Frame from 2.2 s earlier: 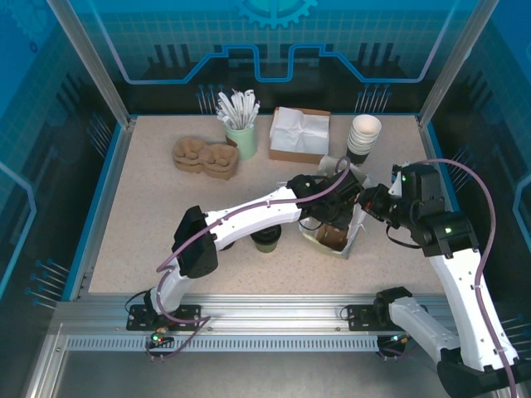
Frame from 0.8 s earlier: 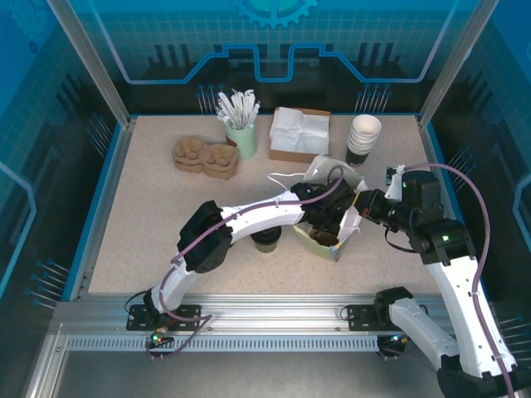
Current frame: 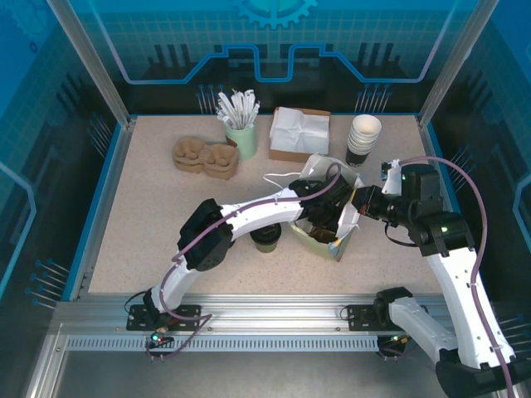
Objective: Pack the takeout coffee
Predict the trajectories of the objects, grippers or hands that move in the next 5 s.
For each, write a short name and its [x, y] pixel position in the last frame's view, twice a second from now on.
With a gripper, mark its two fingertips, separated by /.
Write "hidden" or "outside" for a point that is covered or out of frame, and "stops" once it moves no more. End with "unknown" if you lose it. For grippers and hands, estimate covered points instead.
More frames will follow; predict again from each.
green and white paper bag: [327, 208] [329, 208] [329, 208] [329, 207] [333, 208] [330, 209] [324, 208] [325, 204] [334, 206] stops
brown pulp cup carrier: [329, 220] [329, 221] [330, 221] [330, 219] [339, 216] [335, 215] [327, 214] [325, 218] [330, 222] stops
robot's left gripper: [331, 225]/[340, 227] [332, 227]/[341, 229] [333, 227]/[342, 230] [332, 222]/[343, 225] [332, 206]/[344, 209] [323, 187]/[335, 190] [299, 171]/[313, 175] [274, 167]/[289, 169] [256, 170]/[275, 172] [236, 188]/[264, 195] [239, 218]/[269, 230]
robot's right gripper: [352, 196]/[352, 196] [349, 196]/[349, 196] [347, 197]/[347, 197] [354, 198]/[354, 198] [363, 196]/[363, 196] [357, 199]/[357, 199] [349, 198]/[349, 198] [349, 187]/[349, 187] [360, 188]/[363, 190] [366, 181]/[382, 185] [370, 179]/[388, 182]

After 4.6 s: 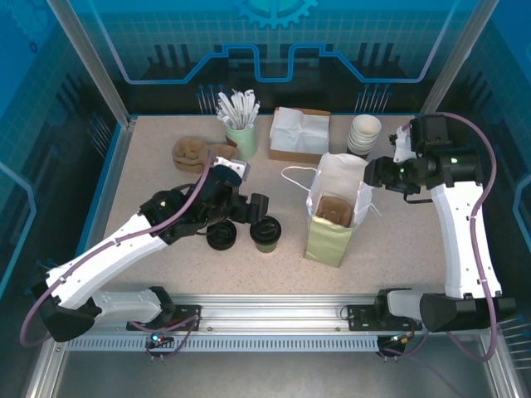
green coffee cup with black lid: [265, 234] [265, 234] [265, 234] [265, 234] [265, 234] [265, 234] [266, 234] [266, 234] [267, 234] [264, 231] [263, 212]
robot's left gripper: [233, 194]/[262, 201] [242, 223]/[272, 235] [249, 228]/[276, 240] [251, 227]/[275, 237] [253, 225]/[276, 234] [254, 224]/[277, 233] [254, 225]/[277, 233] [255, 225]/[277, 233] [256, 226]/[276, 233] [251, 223]/[272, 229] [247, 204]/[269, 210]
robot's right gripper: [368, 178]/[386, 182] [370, 179]/[388, 182] [368, 182]/[386, 185] [366, 184]/[384, 186] [365, 184]/[383, 187] [363, 184]/[381, 187] [364, 184]/[381, 187] [364, 184]/[382, 187] [364, 179]/[381, 182] [362, 161]/[378, 162] [354, 156]/[370, 151]

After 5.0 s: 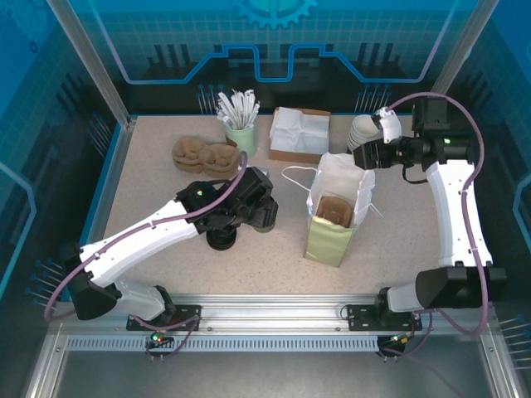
green and white paper bag: [338, 209] [338, 209] [335, 208] [333, 207] [324, 199] [316, 192] [304, 194] [290, 195] [285, 194] stops
brown pulp cup carrier: [332, 224] [332, 224] [330, 223] [328, 222] [322, 212] [316, 207] [308, 208] [294, 207] [288, 206] stops
green coffee cup with black lid: [263, 212] [261, 190] [261, 185] [261, 179] [261, 176] [260, 168] [263, 170] [269, 171] [277, 175] [283, 179] [288, 179]
robot's left gripper: [247, 204]/[269, 211] [242, 183]/[266, 189] [241, 174]/[265, 182] [242, 170]/[267, 179] [240, 167]/[265, 176] [238, 160]/[263, 169] [242, 161]/[266, 171] [248, 160]/[273, 170] [260, 166]/[283, 178] [267, 164]/[289, 175] [275, 167]/[296, 177]
robot's right gripper: [354, 156]/[370, 152] [349, 155]/[363, 148] [340, 165]/[351, 159] [337, 157]/[337, 157] [325, 149]/[325, 149] [317, 144]/[317, 144] [311, 144]/[311, 144] [309, 147]/[309, 147] [306, 150]/[306, 150] stops

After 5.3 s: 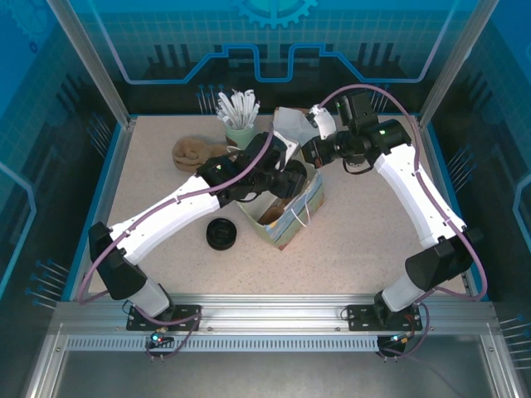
green and white paper bag: [283, 196] [281, 198] [280, 200] [278, 201] [275, 201] stops
brown pulp cup carrier: [285, 206] [283, 207] [281, 208] [279, 210] [278, 211] stops
green coffee cup with black lid: [291, 179] [290, 183] [288, 187] [287, 191] [286, 192] [284, 194] [283, 195] [283, 195] [283, 197] stops
robot's left gripper: [278, 170]/[298, 181] [273, 187]/[292, 196] [272, 181]/[292, 191] [272, 180]/[293, 189] [272, 182]/[292, 190] [271, 184]/[291, 193] [269, 184]/[289, 194] stops
robot's right gripper: [302, 155]/[302, 155] [297, 157]/[297, 157] [295, 158]/[295, 158] [294, 157]/[294, 157] [291, 157]/[291, 157] [287, 156]/[287, 156] [285, 156]/[285, 156] [286, 156]/[286, 156] [285, 158]/[285, 158] [284, 159]/[284, 159] [281, 158]/[282, 157]

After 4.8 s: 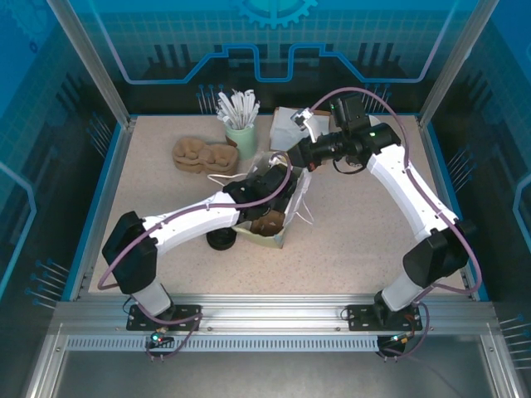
green and white paper bag: [272, 201] [273, 199] [276, 197] [279, 195] [280, 194] [280, 194] [280, 194] [280, 192] [287, 190] stops
brown pulp cup carrier: [275, 211] [275, 212] [276, 211] [278, 209] [279, 208] [279, 208] [279, 208] [279, 207] [284, 204] [286, 202] [288, 201]
green coffee cup with black lid: [280, 195] [278, 201] [279, 197] [281, 194] [282, 192] [283, 192] [283, 192] [284, 190] [291, 188] [295, 186] [295, 186]
robot's left gripper: [268, 186]/[288, 194] [267, 189]/[287, 196] [272, 183]/[292, 189] [274, 180]/[294, 186] [275, 180]/[295, 185] [276, 180]/[296, 184] [276, 180]/[296, 184] [274, 179]/[300, 184] [272, 178]/[300, 183] [273, 174]/[302, 178] [270, 166]/[301, 169]
robot's right gripper: [284, 158]/[284, 158] [279, 153]/[283, 150] [286, 131]/[294, 127] [315, 139]/[325, 137] [322, 153]/[333, 155] [314, 159]/[325, 161] [305, 163]/[315, 166] [305, 164]/[309, 165] [314, 163]/[314, 163] [318, 161]/[318, 161] [315, 156]/[315, 156]

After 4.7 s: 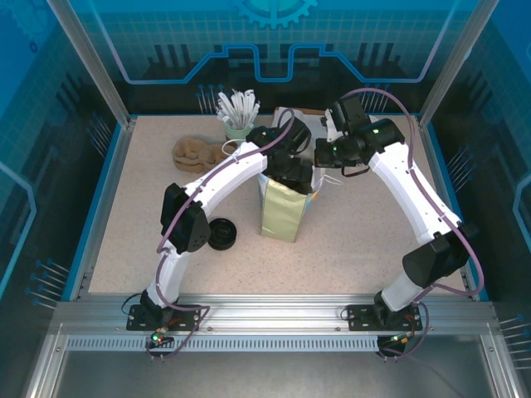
green and white paper bag: [288, 188] [288, 188] [289, 188] [287, 192] [278, 193] stops
green coffee cup with black lid: [295, 186] [294, 186] [293, 186] [289, 189] [279, 191] stops
robot's left gripper: [272, 175]/[302, 178] [268, 164]/[299, 167] [270, 158]/[301, 160] [258, 137]/[292, 134] [222, 115]/[255, 105] [202, 107]/[234, 95] [194, 98]/[225, 87] [193, 94]/[223, 82] [198, 108]/[228, 100] [208, 106]/[235, 99] [225, 113]/[246, 110]
robot's right gripper: [318, 161]/[318, 161] [315, 155]/[315, 155] [314, 158]/[314, 158] [309, 165]/[309, 165] [299, 167]/[299, 167] [296, 166]/[298, 167] [306, 153]/[318, 156] [333, 138]/[345, 142] [337, 148]/[350, 153] [334, 165]/[346, 170] [333, 168]/[345, 172]

